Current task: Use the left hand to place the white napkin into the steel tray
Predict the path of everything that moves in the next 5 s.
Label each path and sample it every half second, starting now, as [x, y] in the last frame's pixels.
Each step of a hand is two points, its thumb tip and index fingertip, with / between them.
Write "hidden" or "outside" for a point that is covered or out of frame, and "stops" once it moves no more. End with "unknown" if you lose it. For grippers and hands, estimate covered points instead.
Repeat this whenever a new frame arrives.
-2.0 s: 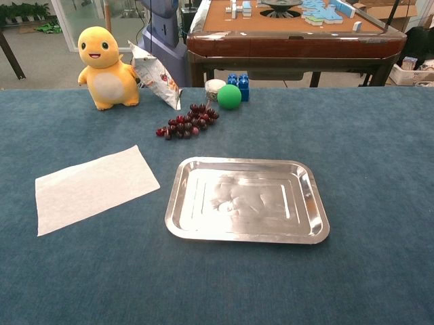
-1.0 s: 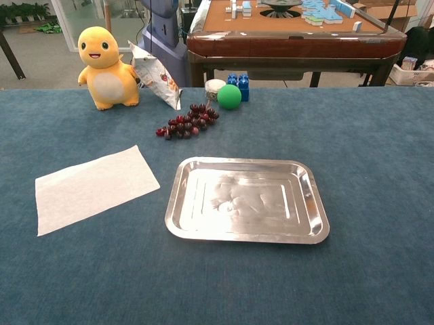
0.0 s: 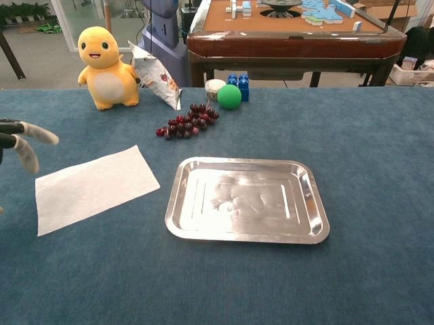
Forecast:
left robot hand: [2, 211]/[57, 142] [18, 207]/[59, 164] [23, 209]/[58, 174] [29, 210]/[59, 179] [21, 211]/[51, 181] [21, 209]/[48, 180] [22, 210]/[47, 182] [26, 213]/[50, 185] [29, 214]/[52, 186] [31, 214]/[52, 187] [34, 212]/[52, 189]

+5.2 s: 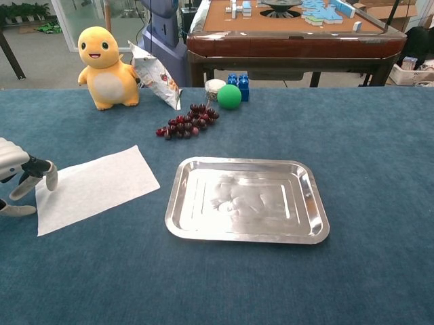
white napkin: [92, 188] [93, 187] [94, 186] [96, 186] [98, 183] [98, 179] [99, 172] [101, 164] [104, 155] [113, 152] [124, 157]
left robot hand: [35, 210]/[52, 190] [37, 208]/[52, 191] [39, 207]/[51, 192] [40, 202]/[49, 193] [41, 200]/[45, 194] [40, 195]/[43, 192] [37, 180]/[40, 177] [36, 163]/[38, 160] [42, 155]/[44, 152] [52, 153]/[53, 149] [60, 152]/[60, 147]

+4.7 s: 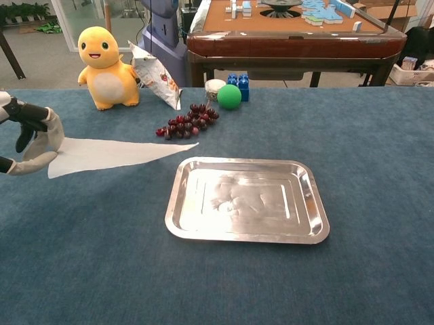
white napkin: [117, 153] [128, 160] [139, 176] [150, 198] [169, 190] [187, 189] [205, 191] [223, 194] [244, 199] [248, 200] [248, 200]
left robot hand: [56, 154]/[56, 149] [62, 150]/[63, 146] [64, 151]/[69, 147] [80, 167]/[84, 163] [104, 170]/[108, 166] [125, 170]/[128, 166] [144, 171]/[146, 168] [160, 175]/[163, 171] [174, 173]/[178, 171] [167, 167]/[183, 157] [117, 154]/[142, 131]

